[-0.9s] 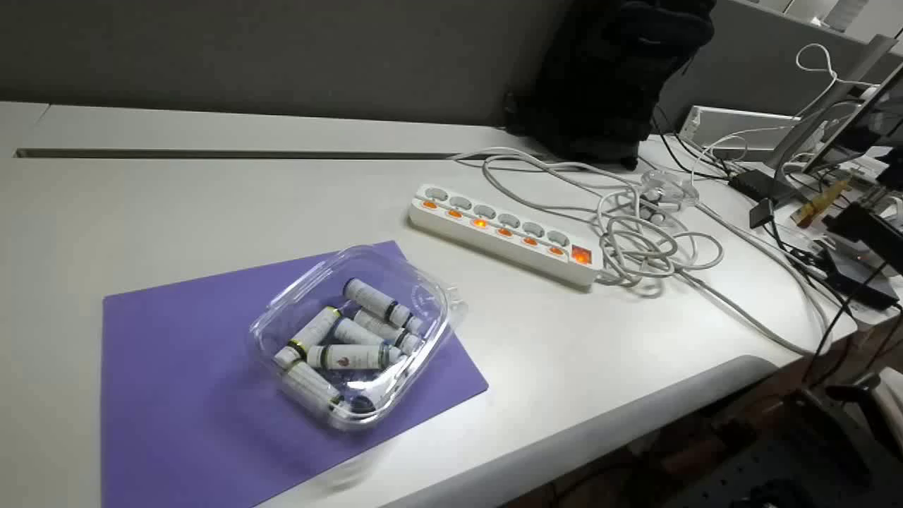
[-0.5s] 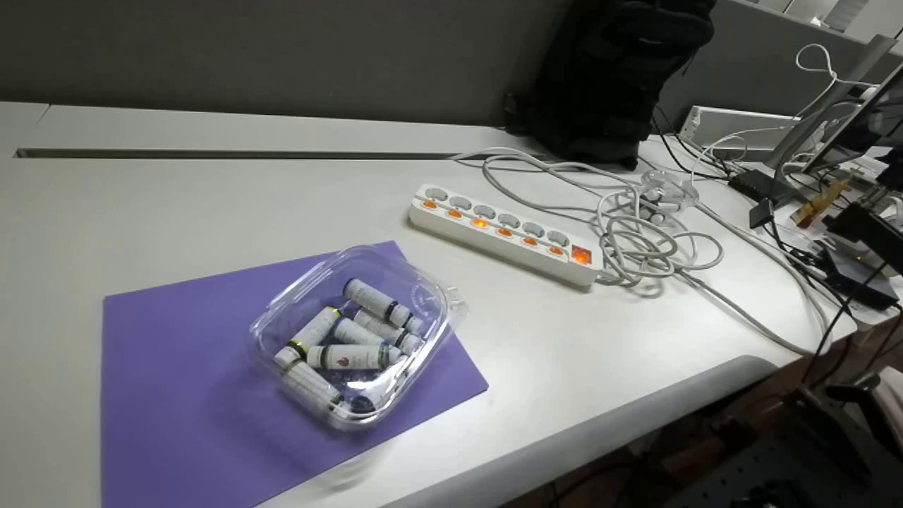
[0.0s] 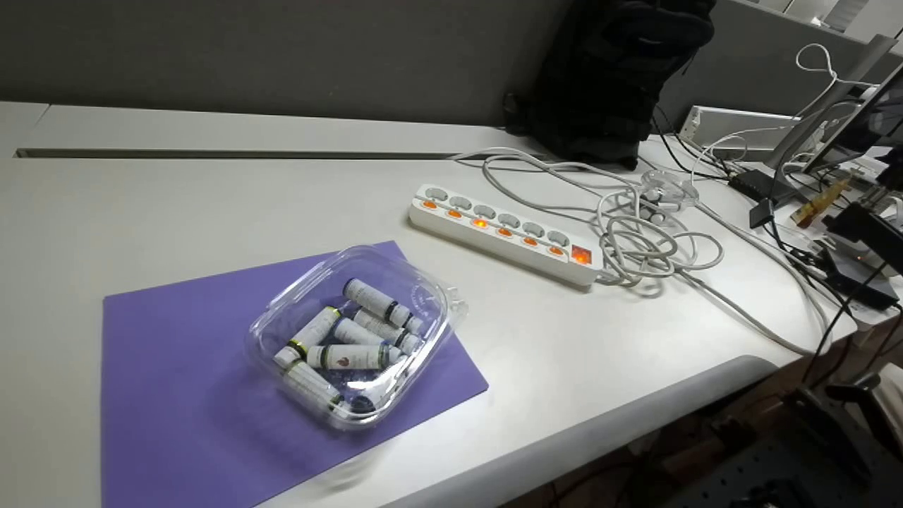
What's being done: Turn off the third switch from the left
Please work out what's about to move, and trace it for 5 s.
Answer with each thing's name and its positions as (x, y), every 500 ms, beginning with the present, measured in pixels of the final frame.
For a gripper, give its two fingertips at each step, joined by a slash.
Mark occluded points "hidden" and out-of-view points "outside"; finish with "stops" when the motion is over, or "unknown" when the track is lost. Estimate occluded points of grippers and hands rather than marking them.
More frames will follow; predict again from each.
black robot gripper: outside outside (545, 55)/(631, 72) (517, 96)/(605, 113) (511, 116)/(595, 129) (516, 161)/(552, 168) (502, 182)/(508, 183) (495, 197)/(500, 199) (488, 211)/(494, 212) (488, 217)/(494, 218) (488, 223)/(494, 224)

